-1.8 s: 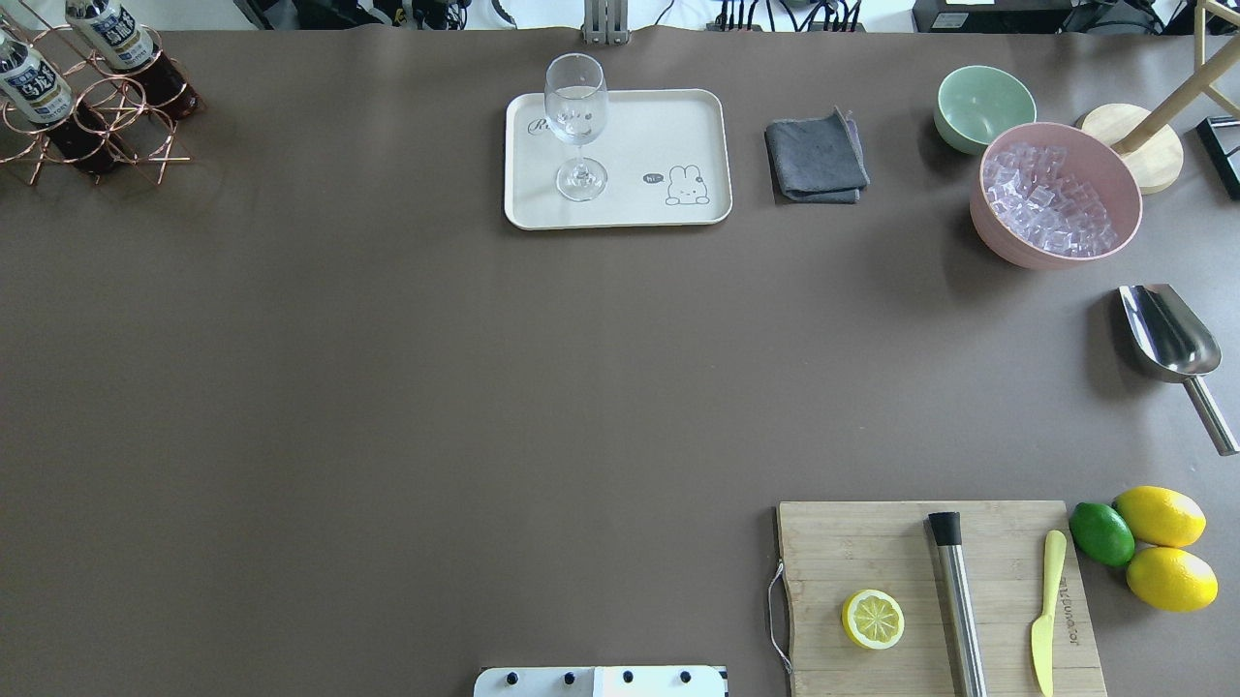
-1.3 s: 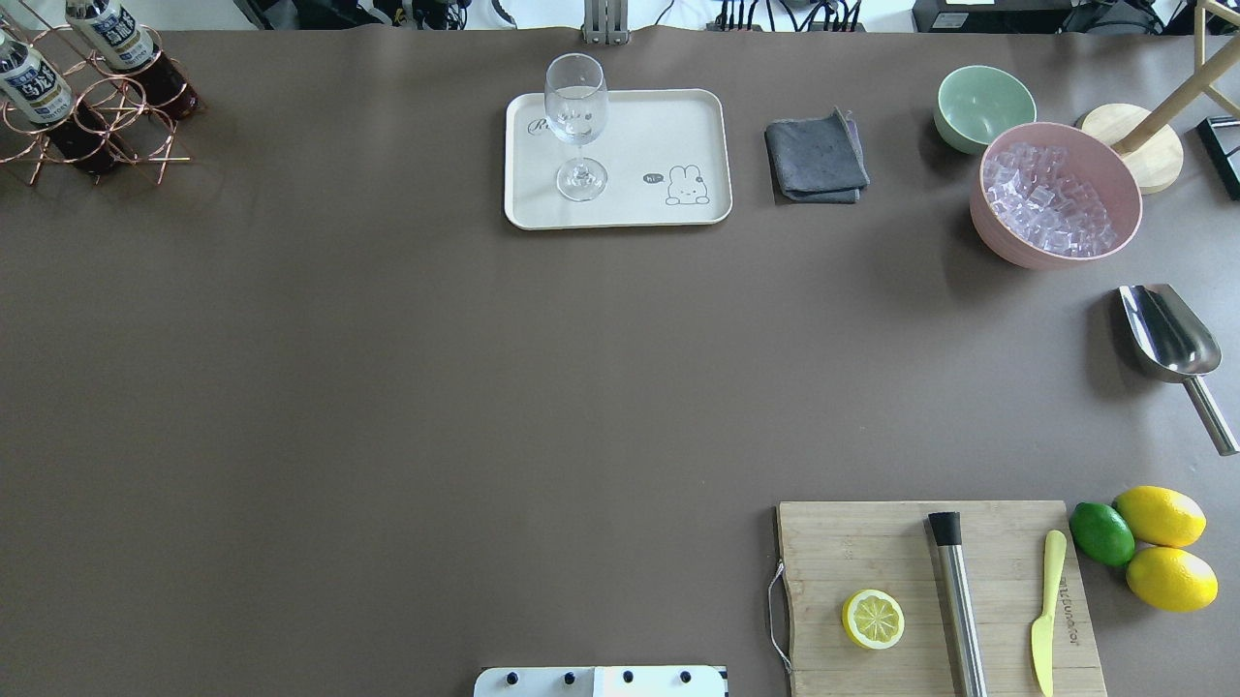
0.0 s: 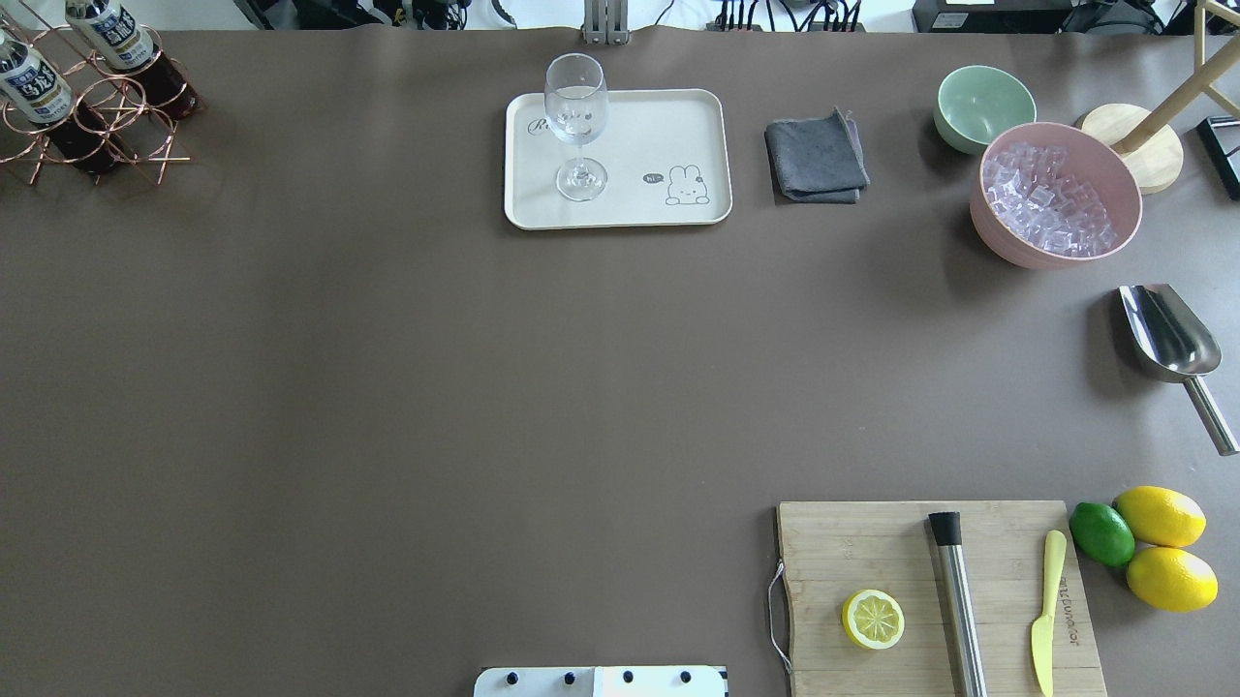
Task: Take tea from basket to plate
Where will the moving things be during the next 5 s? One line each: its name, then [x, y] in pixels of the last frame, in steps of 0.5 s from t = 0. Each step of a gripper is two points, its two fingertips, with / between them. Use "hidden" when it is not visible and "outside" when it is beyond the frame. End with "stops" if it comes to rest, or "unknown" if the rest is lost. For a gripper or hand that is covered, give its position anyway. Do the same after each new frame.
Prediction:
copper wire basket: [74, 97] [74, 97] [74, 97] [74, 97] [78, 91] [87, 82] [118, 143] [156, 207] [263, 259] [403, 291] [477, 341]
tea bottle with white cap: [130, 48] [130, 48] [130, 48] [130, 48] [139, 43] [155, 33] [191, 83] [235, 138] [349, 198] [481, 227] [553, 274]
tea bottle with white cap: [45, 99] [45, 99] [45, 99] [45, 99] [49, 93] [58, 83] [96, 149] [142, 217] [258, 276] [398, 310] [479, 357]
tea bottle with white cap: hidden hidden hidden hidden hidden hidden hidden [65, 148] [172, 203] [313, 240] [388, 292]
robot's left gripper: outside outside outside outside outside outside outside outside [162, 135]/[163, 109] [317, 182]/[317, 157] [433, 218]/[430, 193]

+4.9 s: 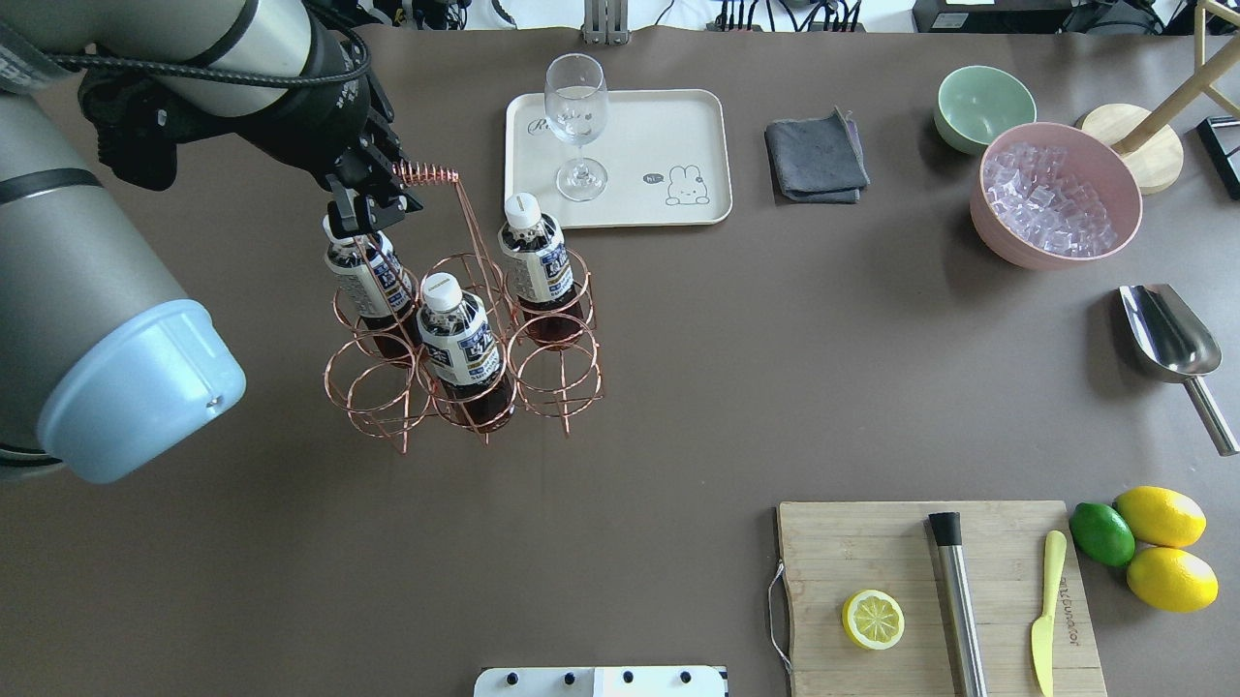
copper wire basket: [463, 337] [525, 355] [588, 374] [598, 369] [601, 362] stops
tea bottle with white cap: [541, 269] [597, 289] [654, 309] [665, 309] stops
tea bottle with white cap: [465, 352] [526, 373] [588, 395] [599, 393] stops
tea bottle with white cap: [374, 287] [435, 310] [497, 334] [509, 331] [515, 325] stops
robot's left gripper: [413, 213]/[412, 187] [496, 232]/[492, 207] [552, 272]/[548, 246] [585, 288]/[582, 263] [591, 298]/[588, 273] stops
robot's right gripper: outside outside [1163, 231]/[1196, 194] [1041, 222]/[1064, 162] [982, 193]/[1000, 124] [863, 207]/[878, 131] [772, 211]/[790, 135] [712, 260]/[730, 187] [676, 291]/[695, 221] [662, 297]/[679, 229] [657, 293]/[672, 234]

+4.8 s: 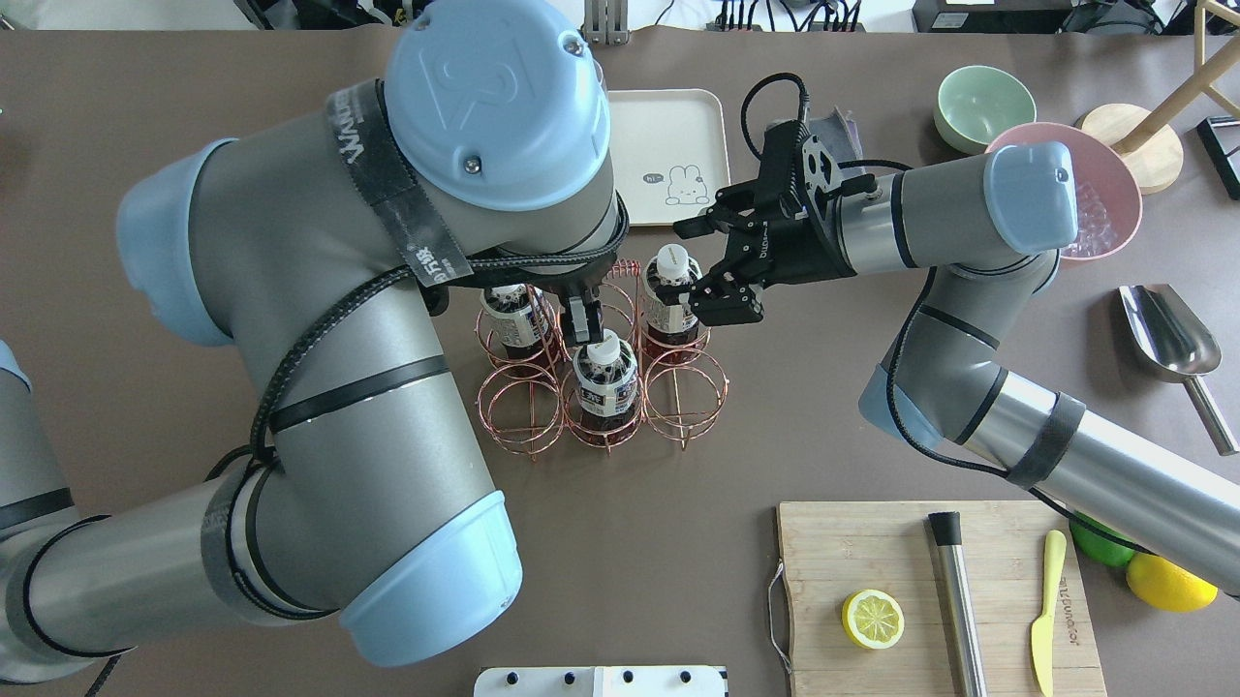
copper wire basket: [603, 358] [601, 359] [601, 359] [601, 358] [601, 356] [601, 356] [601, 356] [596, 355] [562, 340] [455, 284] [313, 217]
tea bottle with white cap: [672, 304] [672, 306] [673, 303] [676, 277] [683, 215] [713, 137] [737, 92] [723, 86] [693, 96] [682, 111] [678, 121]
tea bottle with white cap: [606, 387] [605, 391] [604, 394] [605, 394] [606, 393] [606, 393] [606, 393] [600, 394] [563, 379] [451, 323] [300, 250]
tea bottle with white cap: [517, 321] [516, 323] [515, 323] [513, 323] [511, 323] [511, 323] [511, 323] [507, 321] [471, 299] [378, 237] [236, 157]
robot's left gripper: [584, 300]/[581, 275] [586, 301]/[582, 276] [586, 302]/[582, 277] [585, 302]/[582, 277] [584, 302]/[581, 278] [584, 304]/[581, 279] [584, 304]/[581, 279] [581, 301]/[578, 277] [514, 264]/[511, 237] [374, 187]/[374, 160] [207, 109]/[210, 84]
robot's right gripper: [659, 295]/[675, 232] [655, 288]/[667, 241] [655, 276]/[661, 250] [660, 246]/[668, 219] [670, 164]/[681, 136] [697, 49]/[711, 22] [730, 10]/outside [720, 20]/outside [681, 42]/[697, 22] [671, 63]/[688, 44] [669, 74]/[685, 55]

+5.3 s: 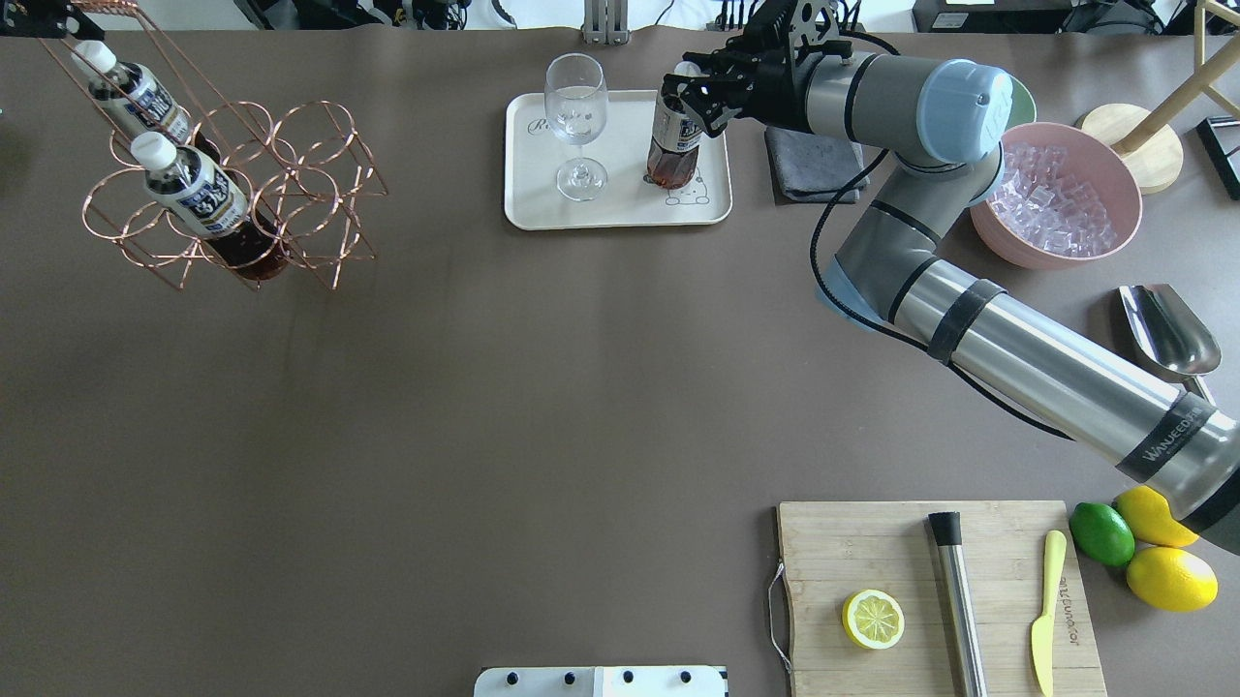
copper wire basket: [229, 178] [120, 101] [80, 91] [70, 100] [70, 97] [66, 110] stops
tea bottle with white cap: [209, 207] [84, 118] [37, 103] [25, 112] [25, 107] [23, 118] stops
tea bottle with white cap: [149, 108] [37, 43] [4, 39] hidden hidden hidden hidden hidden hidden hidden hidden
robot's left gripper: [80, 35]/[84, 10] outside outside outside outside outside outside outside outside outside outside
robot's right gripper: [668, 82]/[684, 63] [664, 91]/[689, 62] [663, 99]/[708, 50] [713, 99]/[755, 50] [823, 94]/[864, 47] [1002, 121]/[1040, 80] [1101, 193]/[1142, 165] [1171, 274]/[1218, 263] outside outside outside

